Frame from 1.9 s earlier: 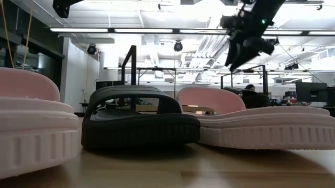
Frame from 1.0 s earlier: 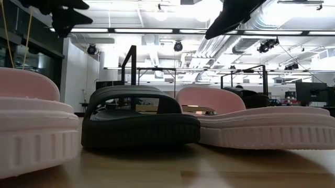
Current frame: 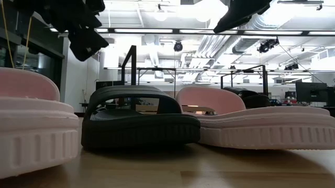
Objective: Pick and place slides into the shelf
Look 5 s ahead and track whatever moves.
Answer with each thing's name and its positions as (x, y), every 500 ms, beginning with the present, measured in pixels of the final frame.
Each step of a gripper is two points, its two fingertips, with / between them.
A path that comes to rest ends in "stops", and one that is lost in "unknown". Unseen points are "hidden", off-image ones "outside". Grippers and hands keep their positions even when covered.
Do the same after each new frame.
black slide sandal: (140, 119) (140, 119) (140, 119) (140, 119) (140, 119) (140, 119) (137, 118) (136, 117) (136, 117) (135, 119) (135, 100)
robot's left gripper: (110, 35)/(104, 18) (116, 49)/(110, 30) (118, 71)/(113, 53) (120, 82)/(115, 62) (118, 81)/(112, 60) (122, 82)/(117, 62) (135, 89)/(130, 67) (140, 94)/(134, 71) (140, 93)/(134, 70) (137, 79)/(137, 78) (138, 77)/(138, 76)

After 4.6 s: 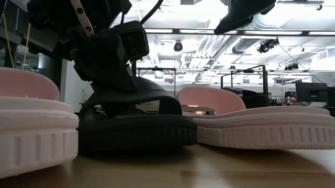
black slide sandal: (135, 119) (135, 95) (135, 71) (137, 46) (141, 20) (139, 16) (135, 8) (132, 1) (128, 0) stops
robot's left gripper: (138, 79)/(138, 77) (139, 74)/(138, 72) (143, 47)/(143, 45) (139, 6)/(138, 4) outside outside outside outside outside outside outside
robot's right gripper: (221, 26)/(216, 33) (221, 26)/(216, 33) (221, 26)/(216, 32) (222, 18)/(216, 22) outside outside outside outside outside outside outside

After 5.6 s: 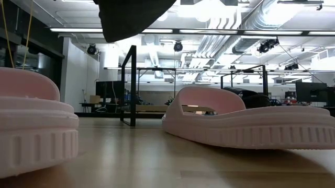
black slide sandal: (136, 1) (134, 2) (131, 6) (132, 11) (134, 14) (135, 15) (141, 11) (154, 7) (175, 5) (197, 7) (194, 4)
robot's left gripper: outside outside outside outside outside outside outside (127, 2)/outside (127, 2)/outside (127, 0)/outside outside

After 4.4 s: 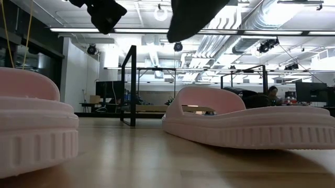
black slide sandal: (198, 7) (195, 4) (191, 2) hidden (178, 15) (188, 30) (201, 49) (207, 62) (211, 75) (212, 79) (215, 88)
robot's right gripper: outside outside outside outside (182, 2)/(182, 2) (196, 28)/(196, 28) (211, 46)/(211, 46) (212, 51)/(212, 51) (218, 68)/(218, 68) (212, 72)/(212, 72) (212, 83)/(212, 83)

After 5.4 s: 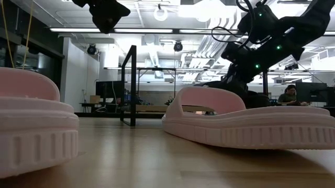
black slide sandal: (217, 95) (220, 98) (224, 101) stops
black metal-frame shelf: (193, 92) (198, 92) (203, 91) stops
black slide sandal: (244, 100) (249, 99) (254, 99) stops
robot's left gripper: (131, 1)/outside (131, 1)/outside (131, 1)/outside (131, 1)/outside (131, 1)/outside (130, 1)/outside (114, 18)/outside (103, 27)/(94, 7) (91, 20)/outside (87, 45)/(77, 27) (75, 71)/(69, 57)
robot's right gripper: (218, 87)/(218, 87) (228, 86)/(228, 86) (228, 92)/(229, 88) (230, 94)/(232, 90) (221, 69)/(223, 68) (223, 62)/(223, 67) (227, 59)/(225, 65) (228, 57)/(227, 66) (235, 39)/(227, 50) (244, 27)/(232, 39) (251, 22)/(237, 35)

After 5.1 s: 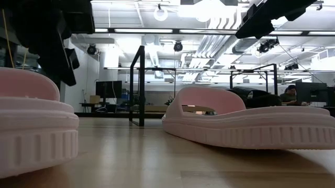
robot's left gripper: (76, 70)/(69, 55) (78, 67)/(72, 52) (107, 44)/(102, 24) (107, 45)/(103, 26) (105, 44)/(99, 24) (112, 30)/(105, 9) (124, 8)/outside outside (139, 12)/outside stops
robot's right gripper: (251, 22)/(237, 35) (251, 22)/(237, 35) (250, 22)/(236, 35) (238, 61)/(224, 62) (211, 62)/(204, 50) (219, 58)/(211, 46) (233, 91)/(222, 75) (220, 96)/(213, 75) (212, 103)/(207, 84) (209, 100)/(206, 87) (209, 98)/(209, 97)

